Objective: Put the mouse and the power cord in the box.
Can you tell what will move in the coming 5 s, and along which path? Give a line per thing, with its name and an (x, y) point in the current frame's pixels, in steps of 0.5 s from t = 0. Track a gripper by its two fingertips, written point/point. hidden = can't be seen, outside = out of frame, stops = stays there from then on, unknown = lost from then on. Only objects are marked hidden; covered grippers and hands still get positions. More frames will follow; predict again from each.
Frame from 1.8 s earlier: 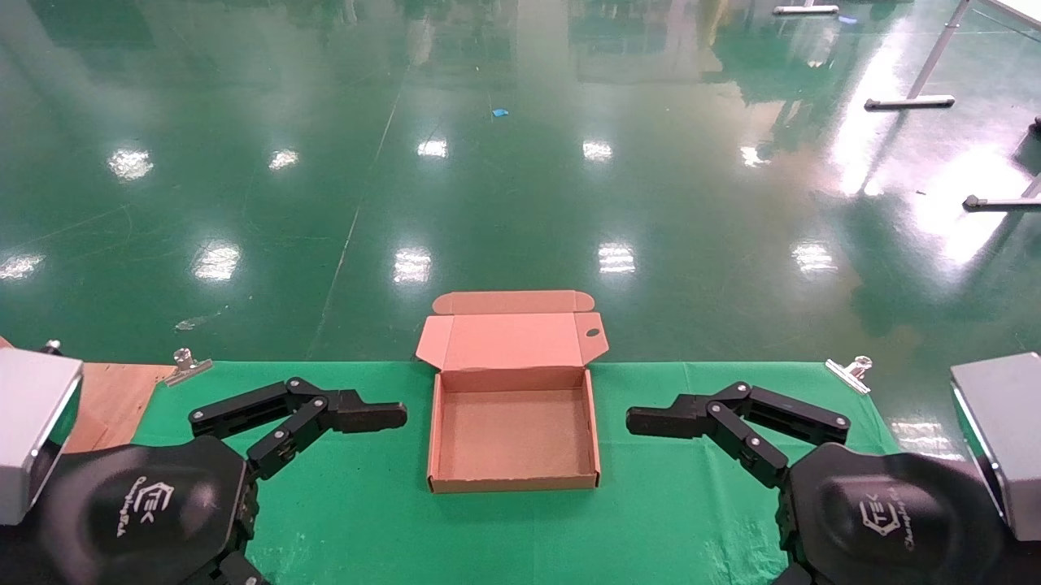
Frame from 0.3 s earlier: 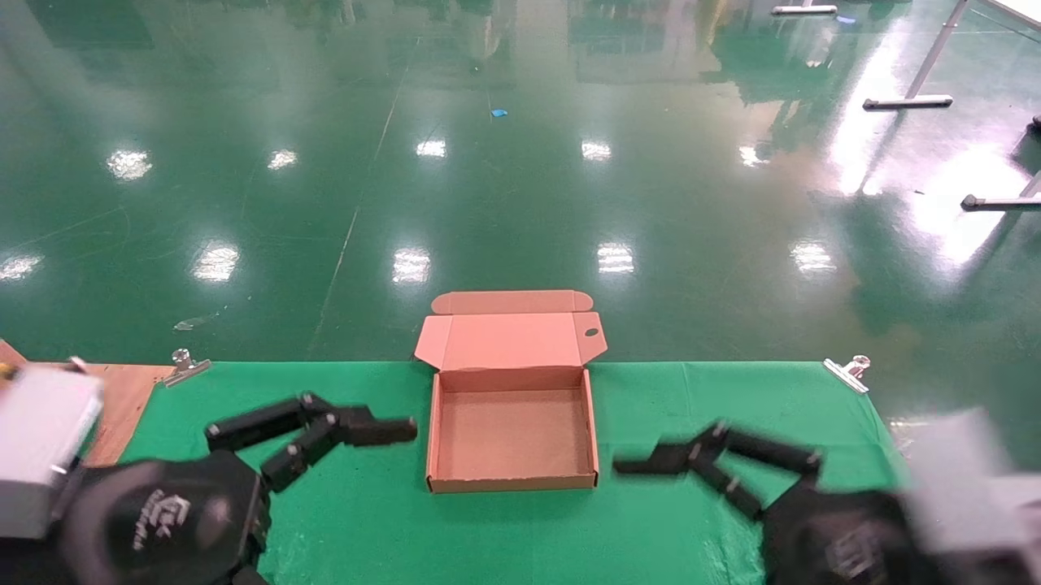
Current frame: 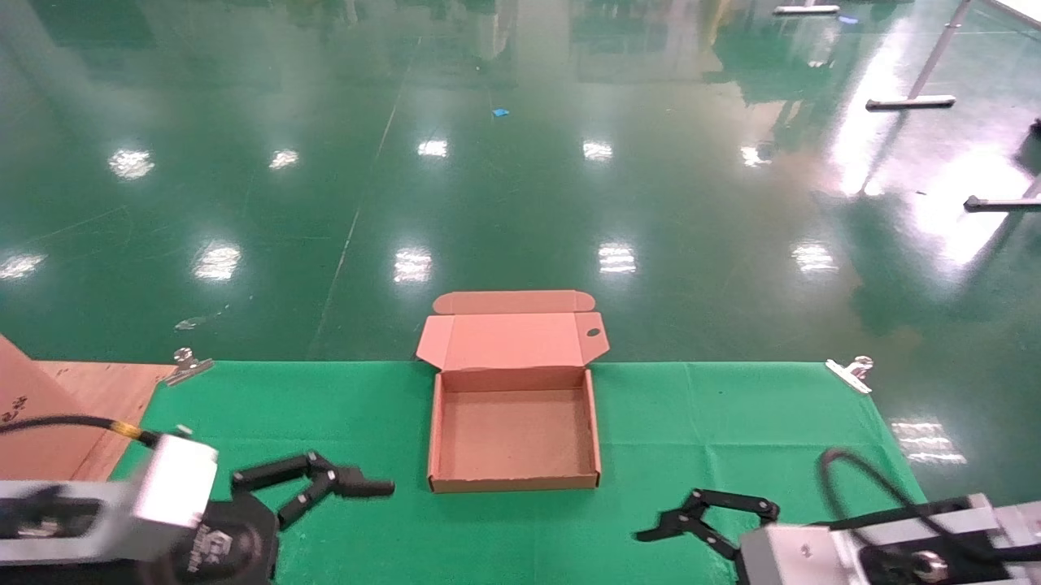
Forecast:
black wired mouse: hidden hidden hidden hidden hidden hidden hidden hidden hidden (638, 333) (642, 355)
bundled black power cord: hidden hidden hidden hidden hidden hidden hidden hidden hidden (374, 304) (416, 311)
robot's left gripper: outside/(383, 508) outside/(333, 561) outside/(288, 562) outside/(286, 555) outside/(275, 557) outside/(265, 549) outside/(265, 572) outside/(260, 583) (276, 479)/(279, 471) (345, 317)/(348, 309) (387, 294)/(389, 286)
robot's right gripper: outside/(659, 573) outside/(762, 540) outside/(764, 549) outside/(754, 569) outside/(754, 579) outside outside outside (728, 469)/(724, 462) (630, 312)/(627, 305) (610, 294)/(606, 286)

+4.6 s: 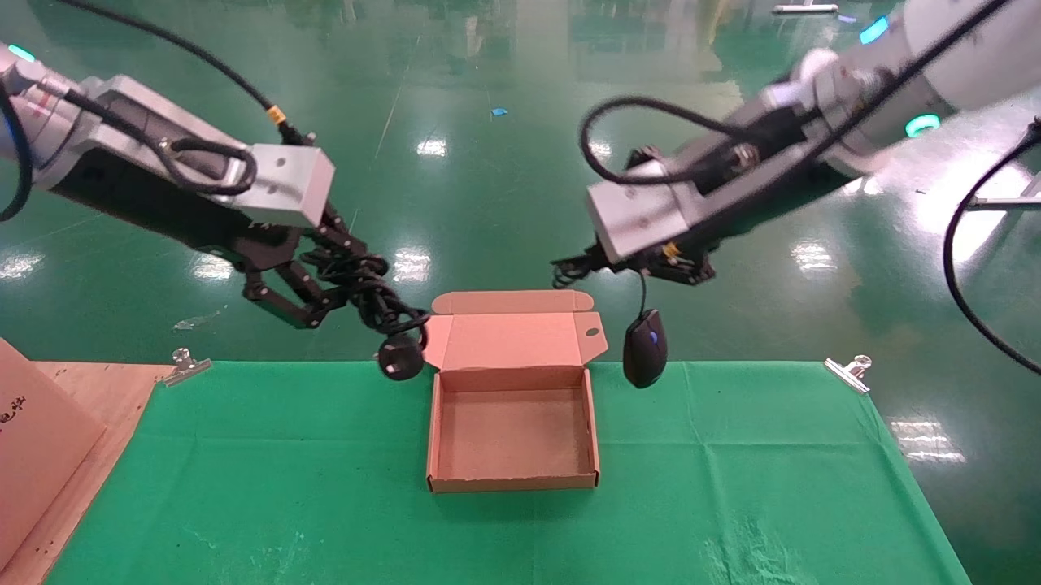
black wired mouse: (638, 333) (643, 361) (649, 388) (651, 410) (648, 423) (645, 436) (612, 432) (570, 422) (539, 404) (551, 402) (545, 413)
bundled black power cord: (374, 304) (426, 313) (478, 323) (511, 343) (514, 379) (518, 415) (512, 426) stops
robot's left gripper: (358, 304)/(360, 295) (398, 289)/(400, 281) (470, 273)/(469, 266) (503, 354)/(502, 348) (513, 399)/(512, 392) (513, 404)/(513, 387) (521, 408)/(517, 369) (480, 379)/(469, 321) (412, 377)/(400, 311) (401, 380)/(389, 314) (401, 381)/(388, 315)
robot's right gripper: (617, 297)/(614, 290) (616, 299)/(612, 291) (653, 342)/(650, 335) (666, 379)/(663, 372) (661, 391)/(659, 384) (654, 395)/(651, 388) (630, 393)/(627, 386) (558, 382)/(555, 375) (523, 376)/(520, 371) (518, 371)/(516, 365) (492, 406)/(490, 400)

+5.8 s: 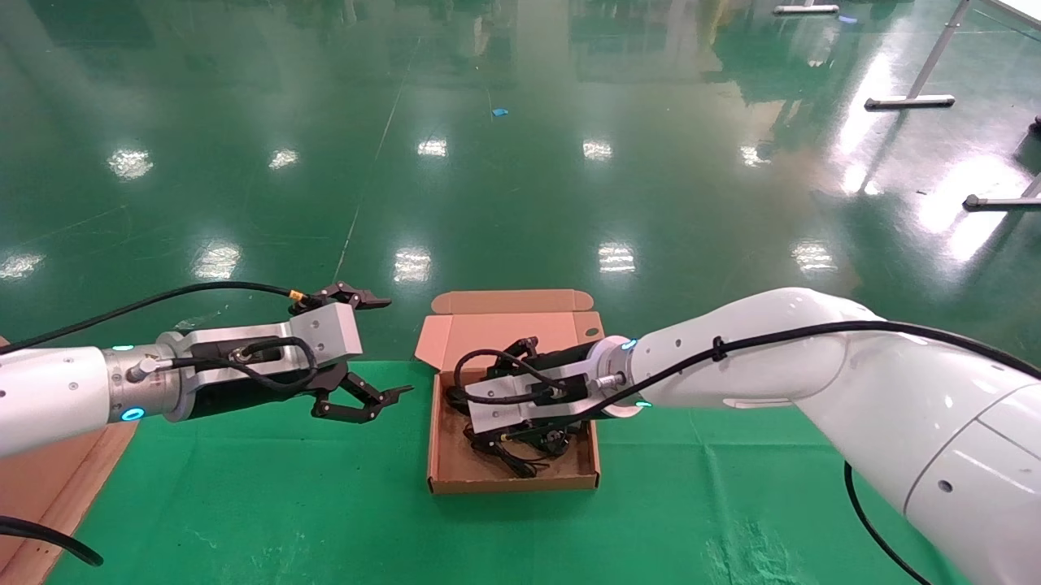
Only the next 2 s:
robot's left gripper: (401, 381)/(388, 315) (413, 390)/(397, 323) (438, 416)/(418, 342) (445, 448)/(425, 360) (423, 507)/(412, 393)
robot's right gripper: (493, 421)/(489, 403) (487, 458)/(482, 411) (476, 500)/(486, 426) (499, 510)/(519, 422) (571, 548)/(585, 431)

